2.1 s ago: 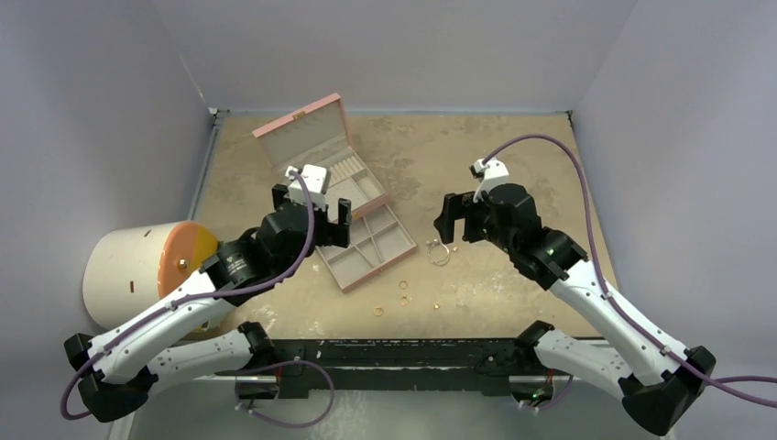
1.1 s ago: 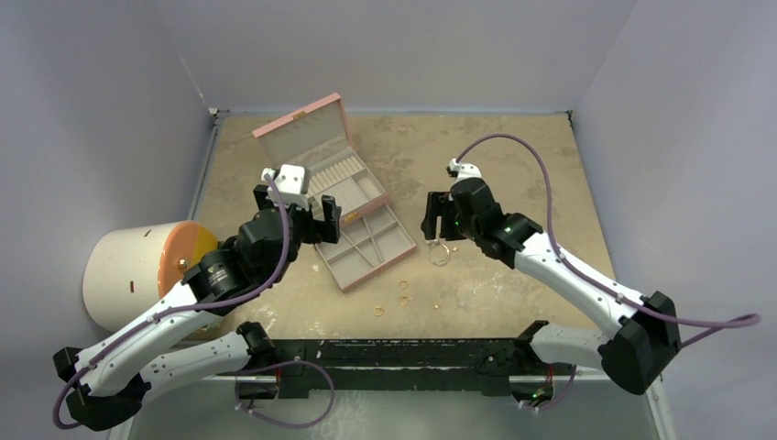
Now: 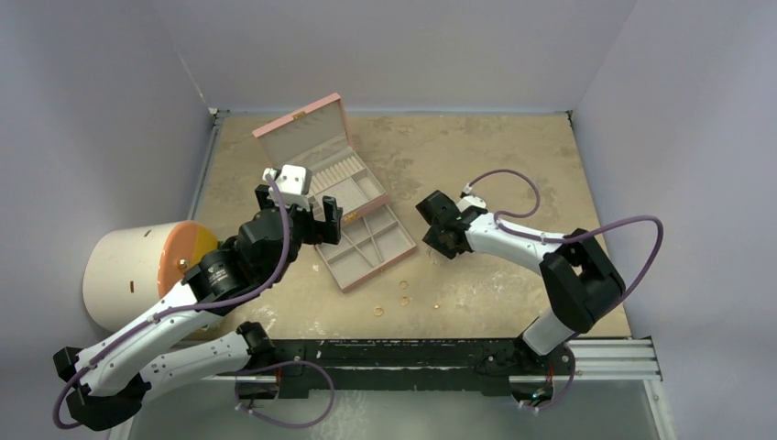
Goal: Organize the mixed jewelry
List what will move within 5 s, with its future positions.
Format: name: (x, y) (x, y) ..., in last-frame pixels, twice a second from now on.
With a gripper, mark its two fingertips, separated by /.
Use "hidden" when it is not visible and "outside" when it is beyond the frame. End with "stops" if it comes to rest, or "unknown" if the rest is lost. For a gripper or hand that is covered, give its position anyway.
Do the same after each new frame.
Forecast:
robot's left gripper: (298, 200)/(340, 208) (299, 200)/(340, 208) (299, 200)/(341, 208) (299, 200)/(341, 208) (299, 200)/(341, 208) (298, 200)/(340, 208) (297, 199)/(339, 207) (295, 199)/(337, 206) (285, 198)/(328, 203) stops
robot's right gripper: (432, 242)/(443, 248) (428, 239)/(437, 246) (428, 240)/(437, 247) (431, 240)/(438, 246) (433, 241)/(436, 243) (434, 243)/(436, 244) (432, 241)/(433, 242) (421, 234)/(423, 234) (387, 235)/(388, 235) (383, 245)/(384, 244) (380, 241)/(382, 241)

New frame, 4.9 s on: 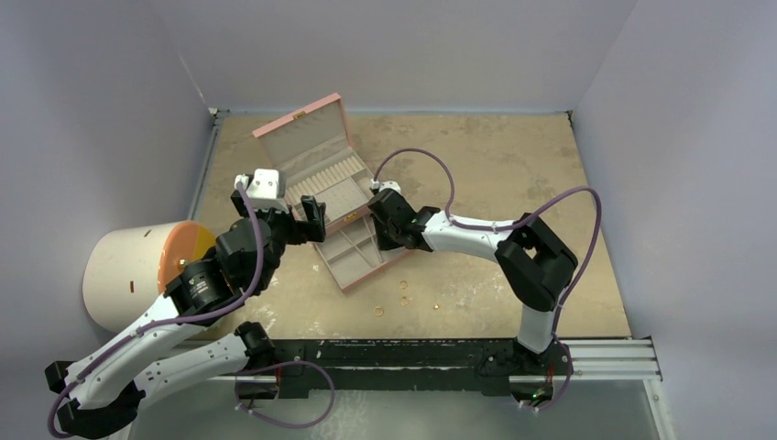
pink divided drawer: (365, 247) (365, 247) (365, 247) (365, 247) (365, 247) (365, 247) (365, 247) (365, 247) (364, 244) (360, 238) (358, 232)
robot's right gripper: (381, 242)/(382, 242) (381, 240)/(387, 238) (384, 239)/(396, 235) (395, 242)/(409, 236) (399, 268)/(412, 257) (390, 277)/(401, 269) (380, 277)/(390, 269) (378, 274)/(385, 269) (376, 269)/(379, 267) (369, 258)/(371, 256) (366, 254)/(369, 253)

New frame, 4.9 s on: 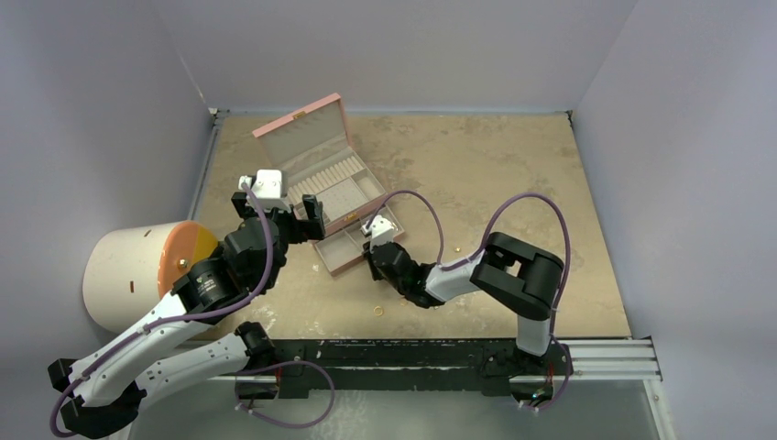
pink jewelry box: (322, 173) (322, 173) (322, 173) (322, 173) (322, 173) (322, 173) (322, 173) (322, 173) (322, 173) (322, 173) (340, 175)
pink divided drawer: (358, 233) (354, 227) (352, 221) (349, 216) (348, 215) (348, 215) (348, 215) (348, 215) (348, 215) (348, 215) (359, 220)
robot's right gripper: (367, 255)/(369, 254) (360, 248)/(364, 245) (353, 239)/(358, 237) (348, 230)/(353, 227) (345, 228)/(352, 225) (351, 229)/(364, 222) (387, 187)/(402, 181) (372, 181)/(387, 176) (369, 182)/(381, 178) (374, 180)/(376, 179) (377, 179)/(377, 179)

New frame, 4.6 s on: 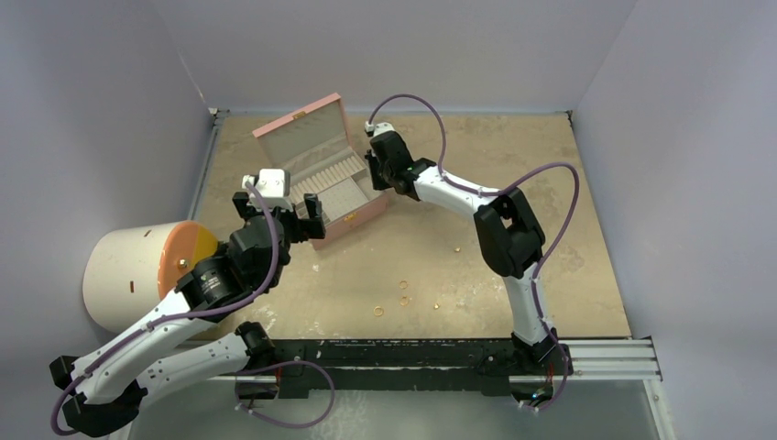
pink jewelry box: (322, 173) (346, 176) (370, 180) (384, 184) stops
pink divided drawer: (348, 215) (363, 221) (378, 227) (388, 232) stops
robot's right gripper: (374, 180)/(376, 179) (380, 182)/(380, 182) (417, 202)/(417, 202) (437, 213)/(437, 213) (437, 210)/(451, 209) (434, 259)/(447, 257) (436, 288)/(446, 286) (432, 301)/(441, 299) (432, 304)/(437, 303) stops

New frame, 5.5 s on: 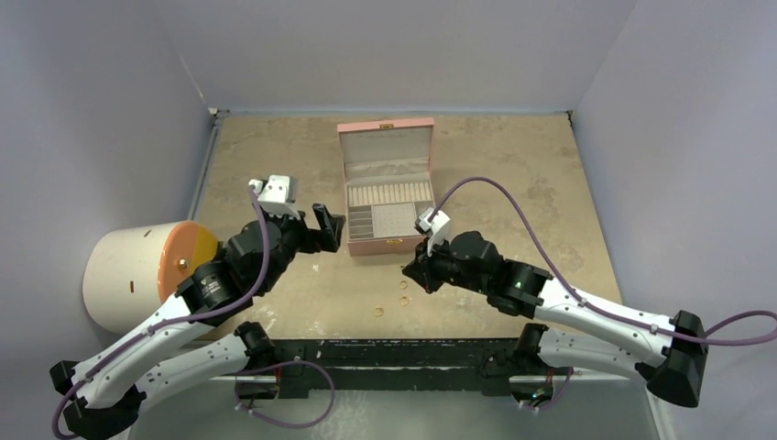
small gold earring: (402, 267) (388, 269) (382, 273) (377, 272) (376, 272) (377, 272) (379, 272) (381, 272) (382, 270) (379, 259) hidden
robot's left gripper: (305, 211)/(344, 216) (360, 246)/(380, 255) (376, 257)/(382, 272) (379, 263)/(380, 278) (379, 263)/(378, 274) (382, 266)/(381, 272) (381, 266)/(380, 271) (381, 267)/(381, 269) (382, 266)/(382, 268) (381, 252)/(382, 253) (399, 223)/(402, 224)
robot's right gripper: (402, 270)/(402, 270) (391, 272)/(391, 272) (387, 275)/(387, 275) (380, 274)/(380, 274) (380, 274)/(380, 274) (381, 273)/(381, 273) (382, 274)/(382, 274) (383, 275)/(383, 275) (384, 278)/(384, 272) (406, 271)/(410, 251) (419, 251)/(435, 242)

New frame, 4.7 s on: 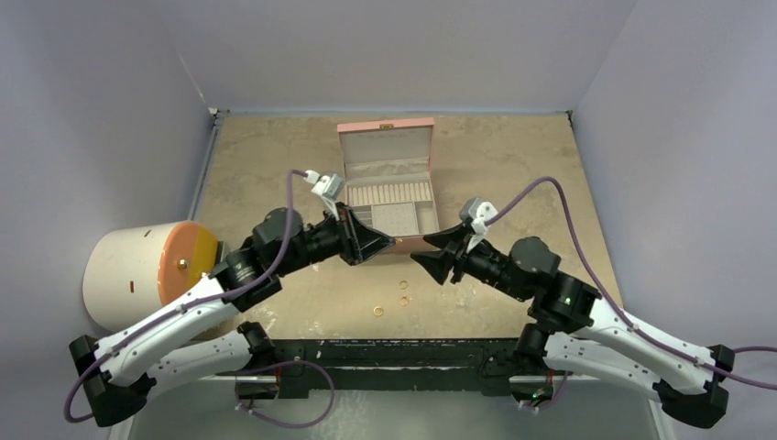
robot's left gripper: (392, 238)/(394, 239) (395, 211)/(398, 212) (390, 210)/(393, 211) (389, 212)/(392, 213) stops
robot's right gripper: (410, 252)/(421, 238) (425, 258)/(442, 251) (434, 261)/(453, 257) (433, 261)/(452, 257) (432, 263)/(450, 258) (432, 263)/(451, 259) (433, 264)/(451, 261) stops

